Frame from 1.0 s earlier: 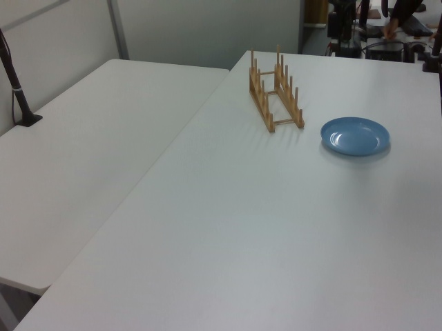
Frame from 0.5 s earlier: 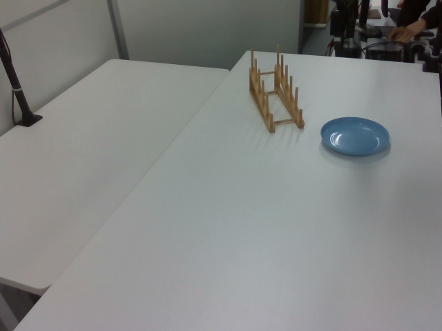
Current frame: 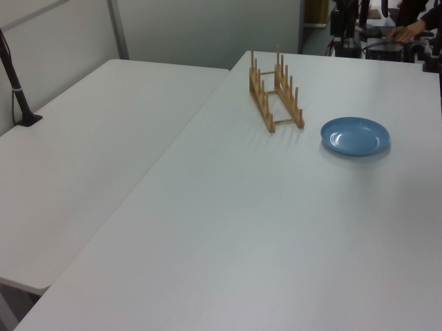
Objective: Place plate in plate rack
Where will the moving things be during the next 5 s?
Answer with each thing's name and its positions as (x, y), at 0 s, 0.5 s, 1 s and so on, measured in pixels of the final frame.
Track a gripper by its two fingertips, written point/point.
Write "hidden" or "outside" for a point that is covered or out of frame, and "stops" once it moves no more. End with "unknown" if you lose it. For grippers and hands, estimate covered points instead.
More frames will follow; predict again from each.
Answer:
blue plate: (355, 137) (355, 137) (355, 137) (355, 137) (355, 137) (355, 137) (354, 137) (343, 139) (340, 129) (333, 106) (316, 63)
gripper: (350, 38)/(339, 50) (350, 38)/(339, 50) (348, 44)/(337, 56) (345, 70)/(341, 79) (346, 97)/(350, 103) (344, 105)/(348, 111) (338, 121)/(340, 126) (338, 124)/(339, 125) (337, 123)/(338, 123) (330, 86)/(330, 87) (322, 40)/(322, 41)

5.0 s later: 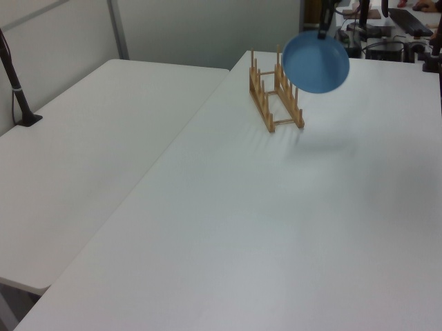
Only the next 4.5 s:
blue plate: (316, 62) (305, 37) (296, 41) (286, 45) (280, 53) (275, 66) (274, 75) (278, 81) stops
gripper: (322, 39)/(322, 40) (316, 8)/(315, 9) (306, 11)/(305, 12) (296, 16)/(295, 17) (289, 23)/(289, 25) (281, 36)/(281, 38) (279, 43)/(279, 46) (278, 51)/(277, 65) (276, 50)/(274, 65) (284, 37)/(275, 57)

